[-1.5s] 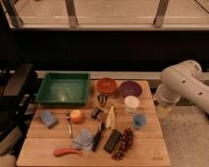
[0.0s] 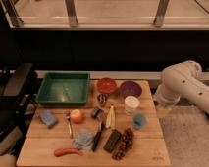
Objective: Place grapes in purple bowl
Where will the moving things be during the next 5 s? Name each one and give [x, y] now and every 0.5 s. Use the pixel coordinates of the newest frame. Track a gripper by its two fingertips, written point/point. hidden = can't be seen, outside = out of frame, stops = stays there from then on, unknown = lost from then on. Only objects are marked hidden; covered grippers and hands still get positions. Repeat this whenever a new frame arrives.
bunch of red grapes: [124, 144] [124, 144] [124, 144] [124, 144] [124, 144] [124, 144] [124, 144] [124, 144] [125, 140] [127, 133] [127, 116]
robot's right gripper: [161, 119]/[156, 99] [161, 119]/[156, 99] [162, 119]/[153, 100] [154, 131]/[138, 114] [151, 132]/[135, 115] [144, 140]/[127, 125] [138, 148]/[121, 135] [135, 152]/[119, 139] [129, 146]/[125, 142] [130, 136]/[129, 135] [131, 115]/[130, 114]

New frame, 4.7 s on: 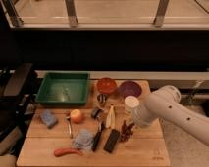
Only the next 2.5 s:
bunch of red grapes: [128, 130] [126, 107] [125, 89] [128, 87] [133, 84] [134, 83]
robot's right gripper: [131, 129]/[130, 127] [131, 102]/[130, 101] [129, 85]/[128, 83] [130, 84]/[129, 83] [136, 78]/[135, 77] [136, 80]/[134, 74]

